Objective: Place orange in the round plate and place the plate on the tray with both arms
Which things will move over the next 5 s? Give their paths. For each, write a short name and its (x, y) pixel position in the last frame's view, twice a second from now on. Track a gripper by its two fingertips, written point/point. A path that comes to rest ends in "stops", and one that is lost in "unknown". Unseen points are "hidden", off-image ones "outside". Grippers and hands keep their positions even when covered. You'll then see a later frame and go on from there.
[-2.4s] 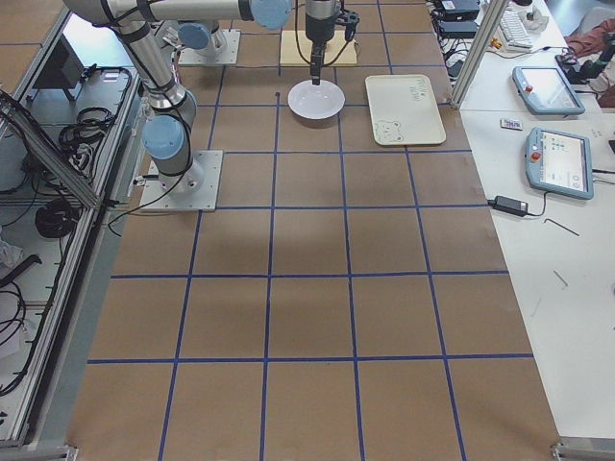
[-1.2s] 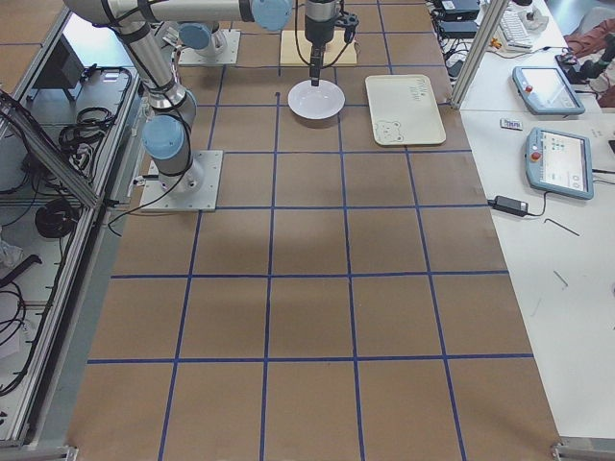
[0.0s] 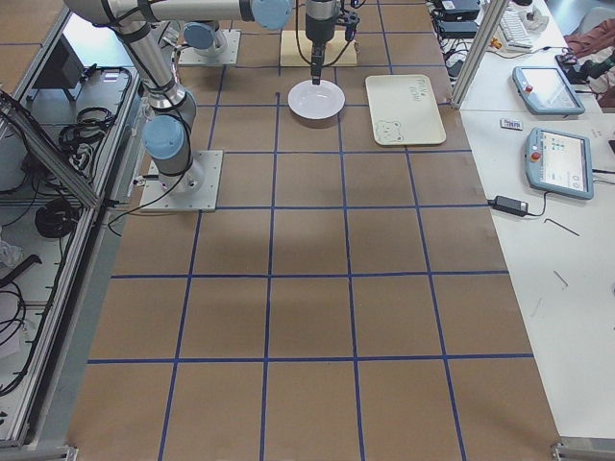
right gripper: (316, 85)/(316, 79) (317, 85)/(317, 79) (317, 85)/(317, 79) (317, 85)/(317, 80) (317, 85)/(317, 80) (317, 85)/(317, 80) (316, 85)/(316, 80) (316, 88)/(316, 82) (324, 96)/(324, 90) (341, 112)/(342, 105) (347, 121)/(348, 114)
left gripper: outside outside outside (320, 57)/(320, 48) (320, 75)/(320, 67) (318, 81)/(318, 73) (316, 86)/(316, 78) outside outside outside outside

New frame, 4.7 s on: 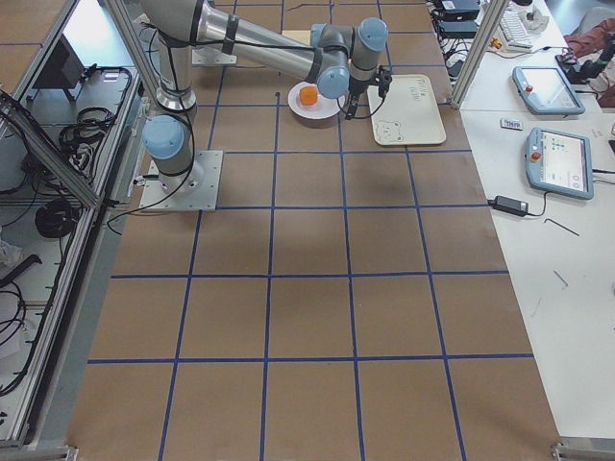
white round plate: (316, 99) (316, 99) (316, 99) (316, 99) (316, 99) (316, 99) (316, 98) (323, 96) (349, 93) (376, 90) (395, 89)
right gripper: (349, 119)/(350, 112) (346, 123)/(346, 115) (343, 127)/(343, 118) (338, 126)/(337, 117) (333, 123)/(332, 115) (331, 120)/(330, 114) (330, 116)/(329, 112) (335, 113)/(335, 110) (361, 110)/(361, 107) (387, 108)/(387, 105) (406, 107)/(406, 104)

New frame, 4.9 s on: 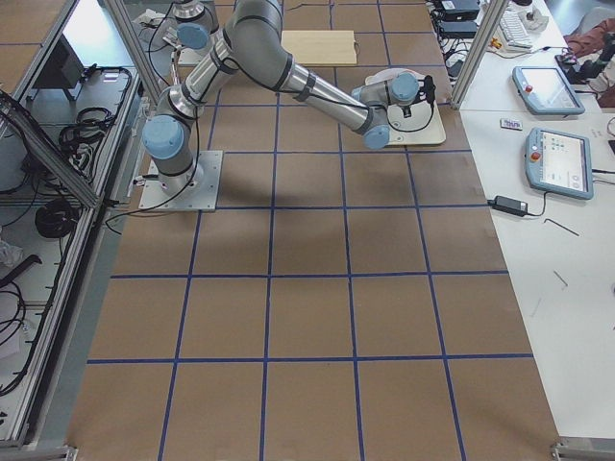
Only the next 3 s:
white round plate: (395, 87) (396, 92) (397, 96) stops
right gripper: (406, 106)/(406, 103) (407, 112)/(406, 107) (408, 118)/(407, 111) (401, 118)/(401, 110) (377, 101)/(379, 95) (351, 91)/(353, 85) (327, 84)/(328, 78)

